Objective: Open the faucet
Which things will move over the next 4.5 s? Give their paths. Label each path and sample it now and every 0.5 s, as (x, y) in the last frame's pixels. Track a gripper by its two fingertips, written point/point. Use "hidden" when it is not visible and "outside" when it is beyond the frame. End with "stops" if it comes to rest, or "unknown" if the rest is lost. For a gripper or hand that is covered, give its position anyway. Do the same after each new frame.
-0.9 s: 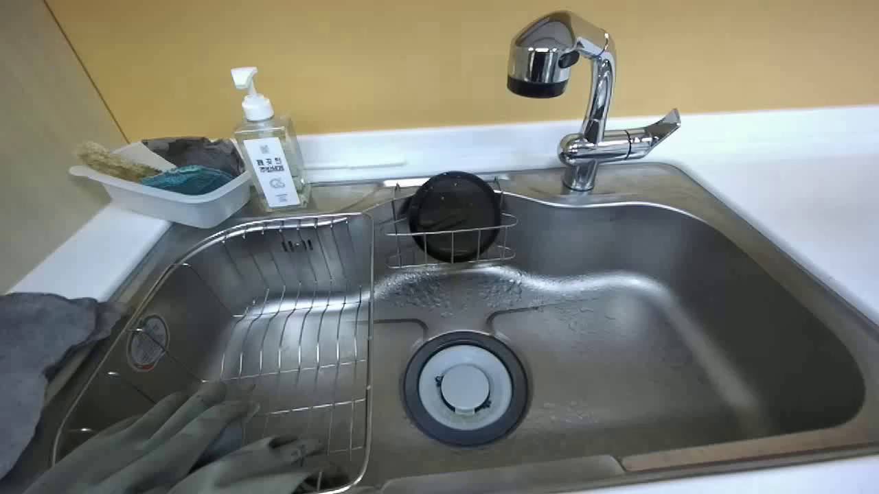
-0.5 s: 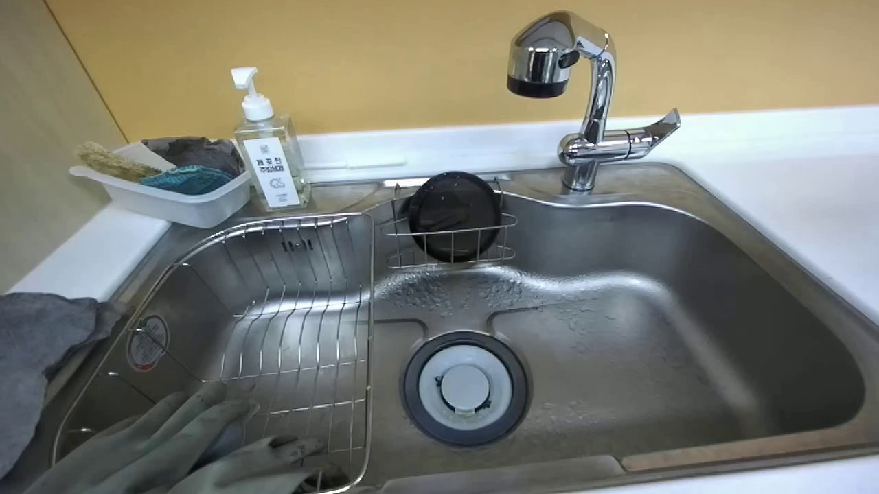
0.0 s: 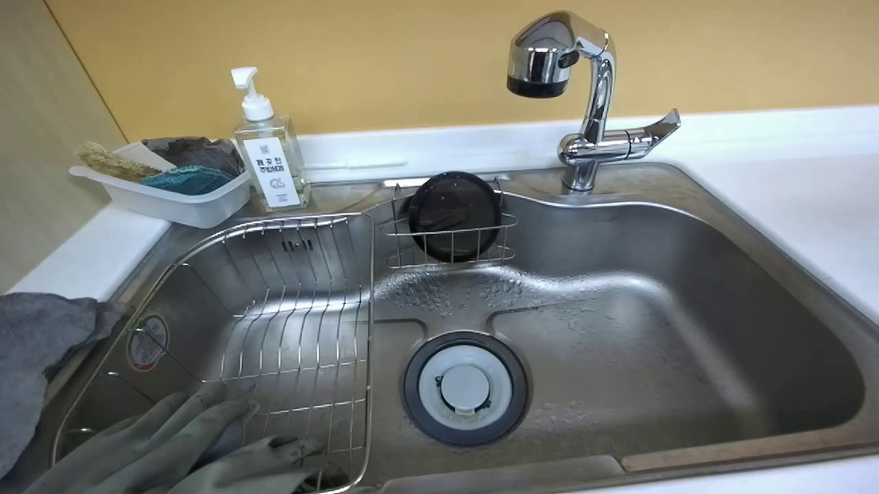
black robot gripper: outside (854, 70)/(878, 71) (780, 75)/(853, 75) (707, 87)/(790, 85) (677, 94)/(754, 91) (655, 117)/(728, 116) (658, 123)/(729, 122) (670, 124)/(740, 123) stops

